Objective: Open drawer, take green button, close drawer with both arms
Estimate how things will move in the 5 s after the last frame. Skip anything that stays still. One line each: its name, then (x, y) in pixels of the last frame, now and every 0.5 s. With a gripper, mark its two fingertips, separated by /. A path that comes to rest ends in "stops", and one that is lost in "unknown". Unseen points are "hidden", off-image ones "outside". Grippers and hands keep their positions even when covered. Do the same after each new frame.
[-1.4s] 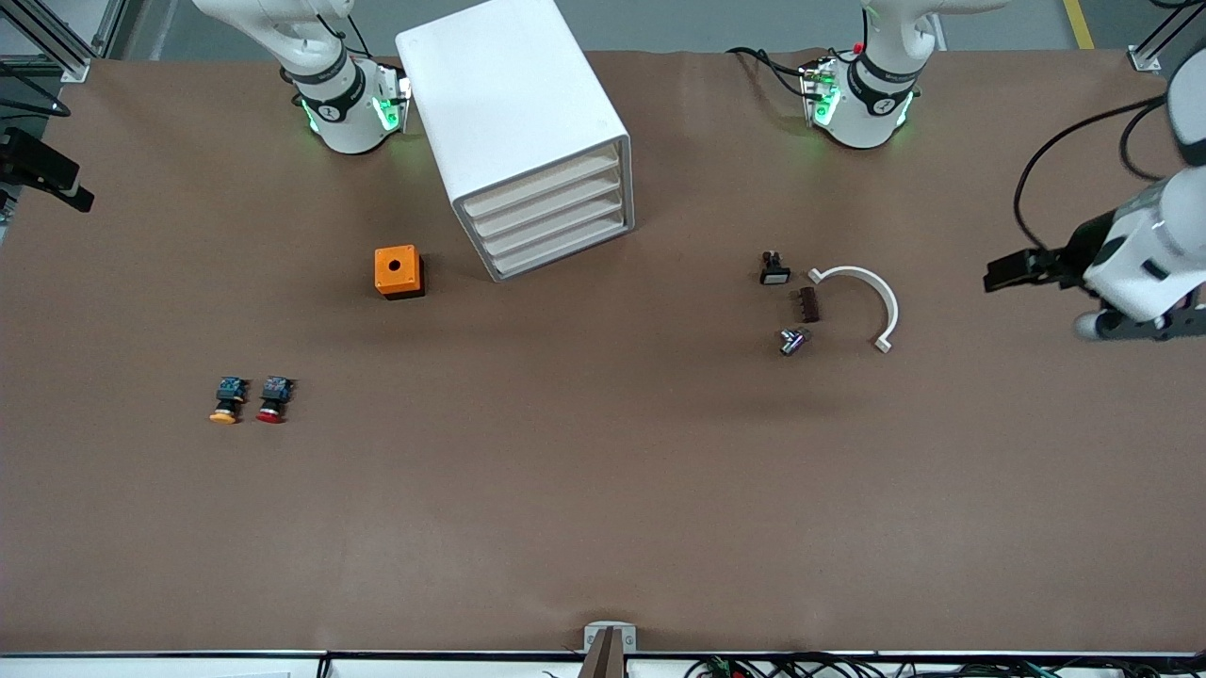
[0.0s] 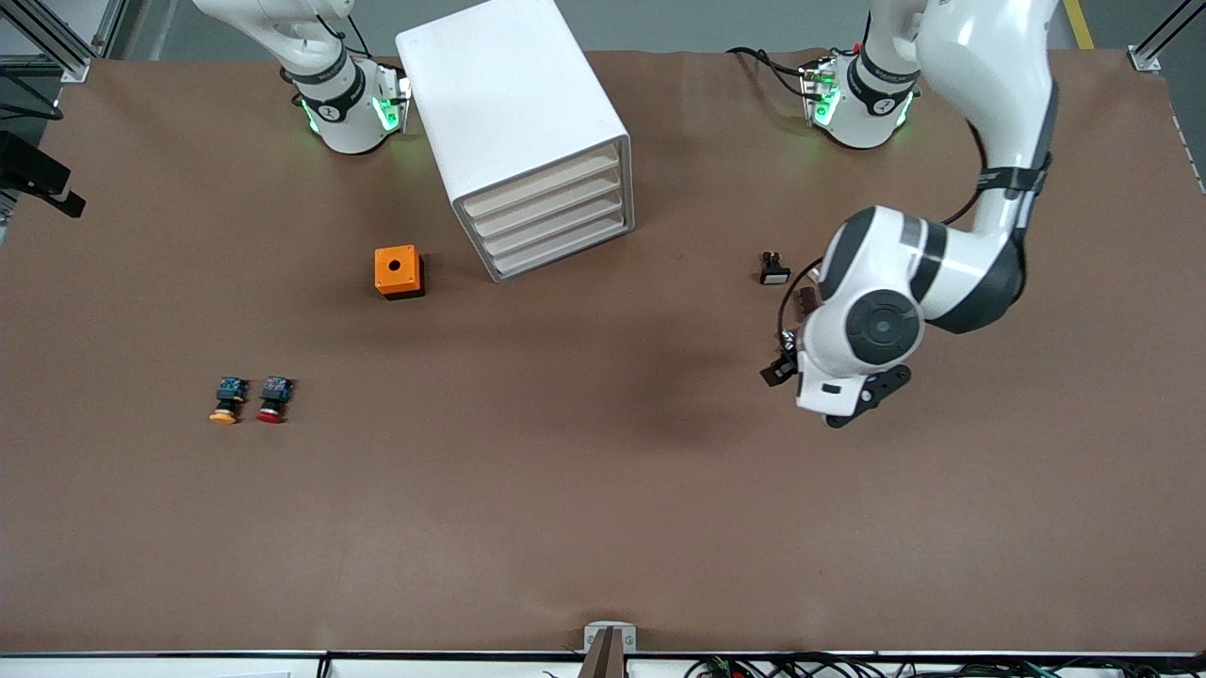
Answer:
robot's left gripper: (776, 368)/(822, 335) (716, 359)/(744, 313) (672, 346)/(685, 296) (650, 320)/(655, 274) (638, 298)/(639, 259) (621, 270)/(621, 248) (608, 252)/(607, 234) (599, 221)/(599, 204) (595, 200)/(595, 185) (597, 197)/(597, 194) (610, 228)/(610, 224)
robot's right gripper: outside/(79, 211) outside/(80, 210) outside/(80, 210) outside/(81, 210) outside/(80, 210) outside/(77, 210) outside/(67, 210) outside/(68, 210) outside/(69, 210) (12, 219)/(93, 220) (40, 269)/(117, 272)

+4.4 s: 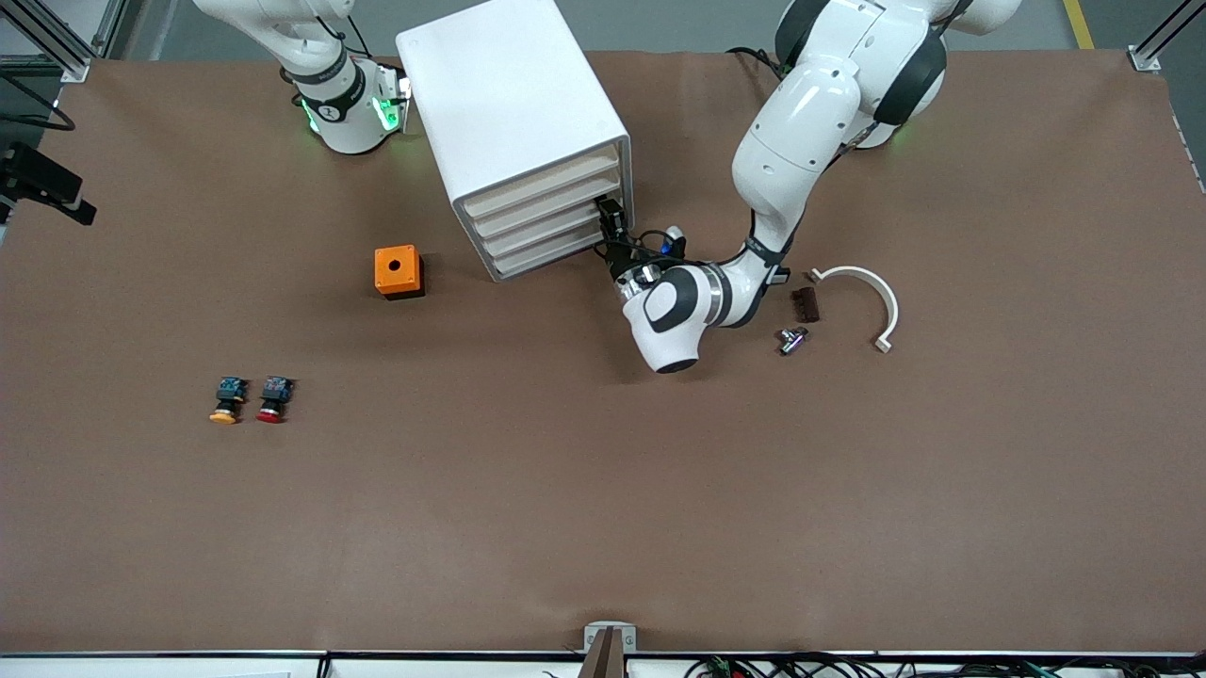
white drawer: (530, 190) (537, 200) (560, 240) (571, 260) stops
green push button: hidden hidden (584, 247) (596, 269) stops
robot's left gripper: (596, 196)/(596, 193) (607, 220)/(607, 216) (627, 266)/(627, 262) (637, 290)/(637, 282) (645, 314)/(647, 283) (664, 340)/(676, 299) (699, 371)/(725, 324) (714, 400)/(750, 360) (699, 415)/(742, 384) (674, 417)/(722, 392) (665, 411)/(713, 387)
robot's right gripper: (7, 216)/(89, 217) (32, 259)/(110, 262) (66, 280)/(139, 283) (168, 252)/(230, 276) (333, 226)/(387, 259) (477, 207)/(525, 239) (534, 228)/(581, 255) (558, 245)/(601, 271) (568, 250)/(610, 276) (575, 260)/(611, 285) (589, 263)/(607, 276)

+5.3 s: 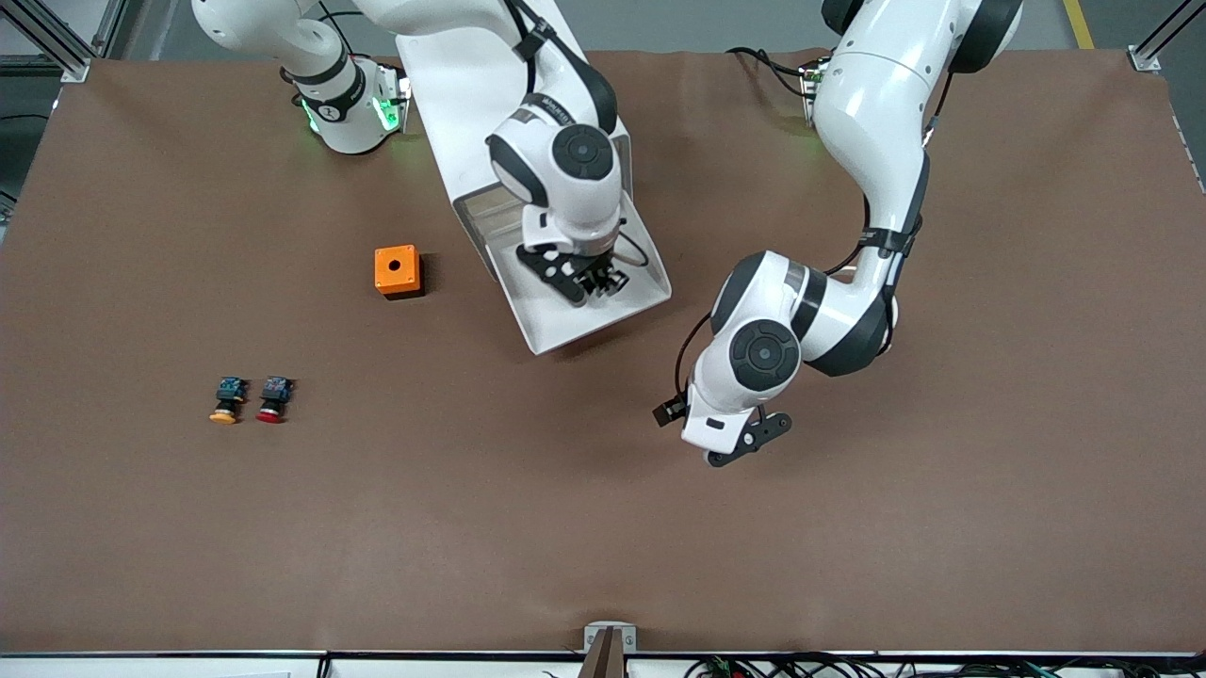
white drawer: (571, 260) (571, 260) (571, 260) (571, 260) (562, 246) (549, 223) (536, 201) (530, 191) stops
green push button: (594, 275) (493, 349) (380, 403) (347, 422) (338, 416) (333, 405) (336, 390) stops
robot's left gripper: (669, 413)/(717, 388) (647, 396)/(694, 373) (619, 376)/(666, 354) (595, 345)/(642, 327) (586, 334)/(632, 315) (561, 305)/(608, 289) (547, 284)/(594, 271) (536, 264)/(582, 253) (530, 252)/(577, 243) stops
robot's right gripper: (583, 276)/(601, 290) (487, 340)/(510, 353) (372, 398)/(397, 405) (336, 418)/(361, 421) (315, 415)/(338, 416) (318, 406)/(341, 407) (317, 388)/(340, 388) (321, 387)/(344, 386) (318, 388)/(347, 388) (298, 390)/(349, 389) (224, 367)/(284, 365)

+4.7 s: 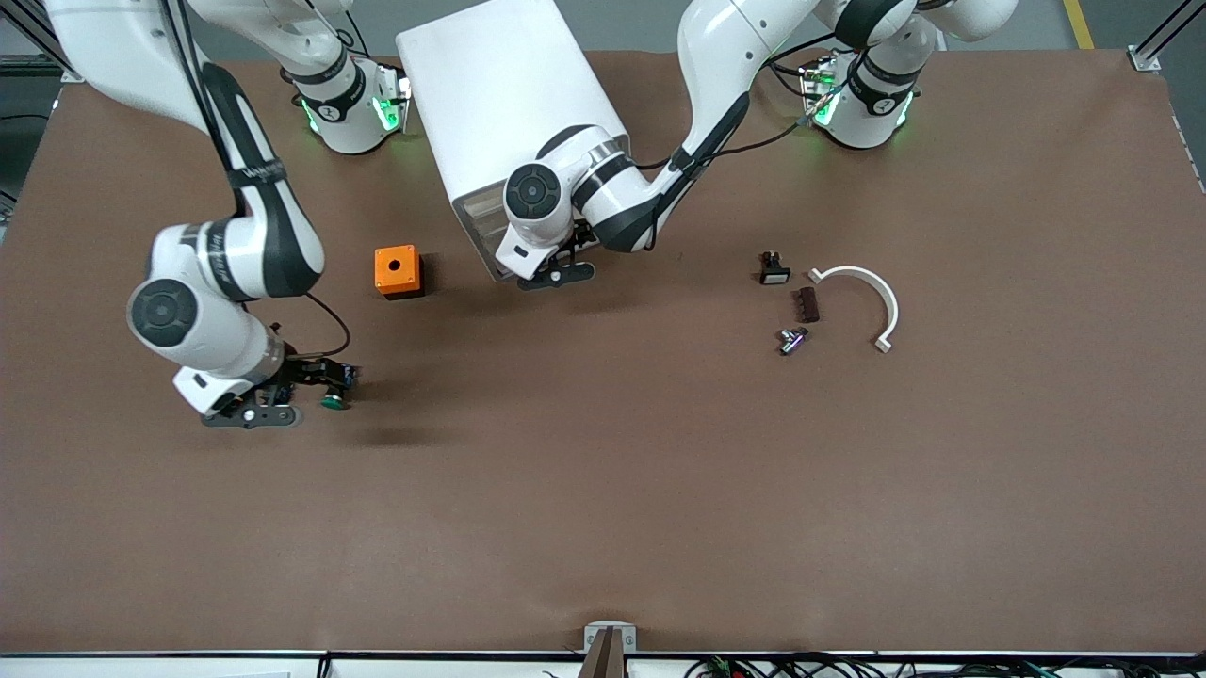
robot's left gripper: (529, 250)/(575, 241) (535, 266)/(582, 255) (572, 329)/(620, 309) (678, 348)/(726, 315) (754, 377)/(799, 339) (881, 344)/(940, 331) (964, 317)/(1028, 311) (972, 304)/(1037, 300) (1002, 302)/(1069, 300) (1039, 285)/(1114, 282) (1036, 271)/(1110, 267)
robot's right gripper: (280, 385)/(334, 384) (172, 349)/(236, 345) (50, 287)/(125, 283) (47, 279)/(123, 275) (6, 229)/(89, 225) outside/(79, 205) (14, 192)/(98, 193) (31, 176)/(112, 177) (40, 181)/(119, 180) (30, 190)/(107, 186) (31, 190)/(108, 186)

